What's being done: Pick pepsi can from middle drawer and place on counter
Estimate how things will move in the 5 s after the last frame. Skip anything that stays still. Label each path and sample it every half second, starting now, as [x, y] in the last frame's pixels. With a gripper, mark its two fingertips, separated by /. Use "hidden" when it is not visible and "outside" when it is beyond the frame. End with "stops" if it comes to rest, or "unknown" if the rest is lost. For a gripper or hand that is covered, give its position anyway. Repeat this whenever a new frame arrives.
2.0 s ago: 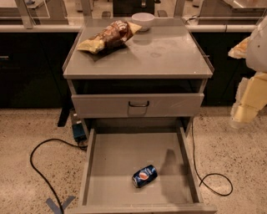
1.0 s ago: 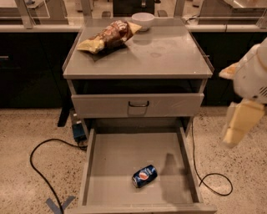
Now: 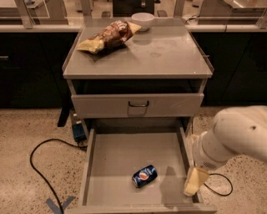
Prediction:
robot gripper: [188, 194]/[191, 138] [176, 197]/[181, 146] [174, 194]/[181, 143] [168, 195]/[174, 145] [158, 193]/[164, 146] [151, 197]/[157, 153] [144, 201]/[150, 160] [142, 198]/[149, 158] [140, 194]/[148, 156] [139, 193]/[147, 156] [138, 198]/[146, 160]

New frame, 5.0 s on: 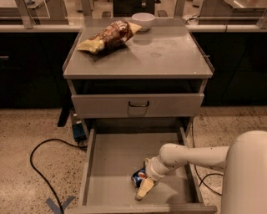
blue Pepsi can: [144, 176] [144, 180] [144, 182] [145, 174] [144, 163] [141, 139] [138, 118] [137, 109] [135, 89] [131, 67] [132, 40]
robot gripper: [138, 198]/[146, 160] [139, 192]/[144, 168] [139, 188]/[142, 171] [140, 180]/[142, 164] [139, 167]/[142, 152] [136, 144]/[139, 129] [132, 123]/[136, 107] [132, 114]/[136, 97] [130, 93]/[134, 78] [125, 70]/[130, 54] [125, 44]/[131, 26]

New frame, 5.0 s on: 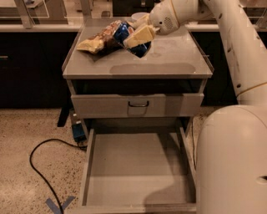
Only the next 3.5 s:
blue Pepsi can: [132, 40] [140, 28] [150, 31] [149, 47] stops
robot gripper: [125, 44]/[131, 26] [132, 32]/[139, 15] [143, 35]/[149, 19] [142, 50]/[147, 37] stops

